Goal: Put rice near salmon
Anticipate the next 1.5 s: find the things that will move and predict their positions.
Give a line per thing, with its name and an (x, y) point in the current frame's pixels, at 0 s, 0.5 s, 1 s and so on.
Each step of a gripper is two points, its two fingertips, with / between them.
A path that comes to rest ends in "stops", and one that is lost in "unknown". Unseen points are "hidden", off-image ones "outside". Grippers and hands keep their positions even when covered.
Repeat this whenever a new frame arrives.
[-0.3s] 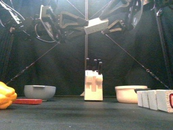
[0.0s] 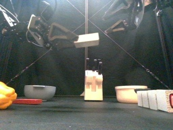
white rice block: (87, 40) (65, 74) (61, 88) (57, 96)
left gripper: (78, 38)/(76, 44) (56, 71)/(58, 69) (52, 83)/(56, 81) (51, 88)/(56, 88)
right gripper: (103, 19)/(105, 32) (104, 22)/(108, 34) (104, 25)/(109, 37) (104, 28)/(109, 39)

